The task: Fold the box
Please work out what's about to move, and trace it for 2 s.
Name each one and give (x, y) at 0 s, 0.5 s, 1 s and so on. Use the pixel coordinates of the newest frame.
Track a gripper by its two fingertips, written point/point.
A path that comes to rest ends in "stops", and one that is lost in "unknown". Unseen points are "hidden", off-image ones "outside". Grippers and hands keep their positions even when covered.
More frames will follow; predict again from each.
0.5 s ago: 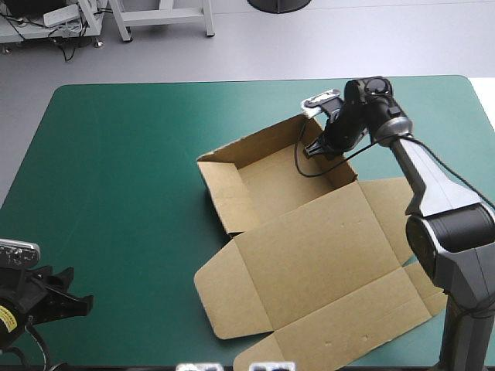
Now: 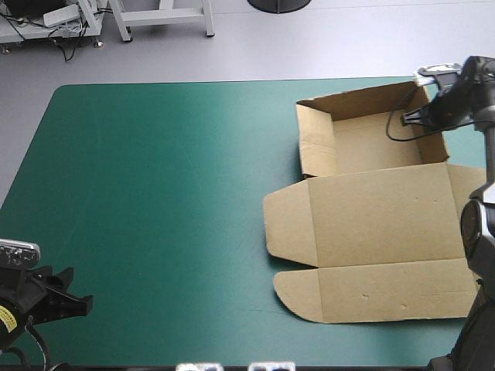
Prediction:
brown cardboard box: (378, 210) (417, 202) (419, 203) stops
right gripper: (403, 120)/(408, 117) (464, 130)/(469, 127) (431, 130)/(436, 117) (396, 130)/(401, 107) (374, 130)/(378, 100)

